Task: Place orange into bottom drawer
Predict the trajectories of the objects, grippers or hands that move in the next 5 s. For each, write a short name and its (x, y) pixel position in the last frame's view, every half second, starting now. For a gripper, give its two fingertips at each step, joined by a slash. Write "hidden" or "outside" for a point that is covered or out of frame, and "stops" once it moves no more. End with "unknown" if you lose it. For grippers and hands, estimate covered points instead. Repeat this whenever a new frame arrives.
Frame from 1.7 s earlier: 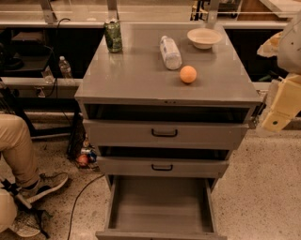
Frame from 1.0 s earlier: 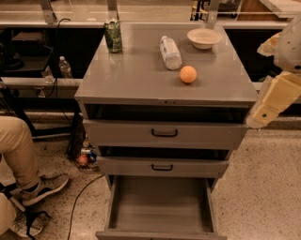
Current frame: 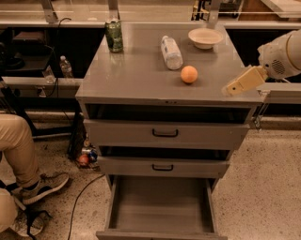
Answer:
orange: (188, 75) (188, 75) (188, 75) (188, 75) (188, 75) (188, 75) (188, 74) (191, 74) (198, 73) (205, 72) (212, 75)
robot gripper: (224, 92)/(258, 49) (222, 94)/(257, 51) (214, 94)/(247, 55) (202, 94)/(233, 58) (189, 94)/(217, 61) (177, 91)/(202, 64) (174, 83)/(190, 67) (177, 76)/(184, 69) (185, 75)/(192, 68) (192, 74)/(199, 67) (198, 78)/(206, 70)

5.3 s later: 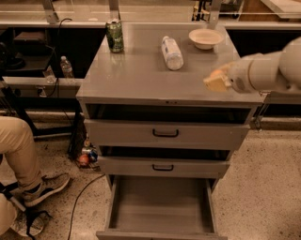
orange: (218, 79) (232, 99) (232, 119) (230, 133) (229, 134) (223, 151) (216, 166) (211, 176) (206, 182) (199, 191) (192, 201)
robot gripper: (204, 82)/(212, 74) (217, 100)/(225, 93) (218, 120)/(225, 113) (215, 133)/(223, 127) (214, 134)/(222, 127) (209, 149)/(217, 145) (202, 164)/(210, 161) (197, 173)/(205, 171) (193, 179)/(201, 178) (187, 188)/(195, 187) (181, 198)/(189, 197)

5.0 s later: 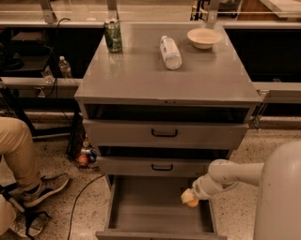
orange: (192, 201) (191, 201) (189, 203) (183, 206) (178, 208) (174, 209) (170, 208) (168, 207) (167, 207) (166, 207) (160, 212)
robot gripper: (181, 198)/(189, 197) (180, 199)/(188, 198) (178, 201)/(185, 200) (173, 203)/(180, 202) (169, 206)/(175, 205) (165, 207)/(170, 206) (161, 206)/(166, 205) (160, 205)/(165, 204) (159, 204)/(164, 204) (158, 204)/(163, 204) (157, 203)/(164, 201)

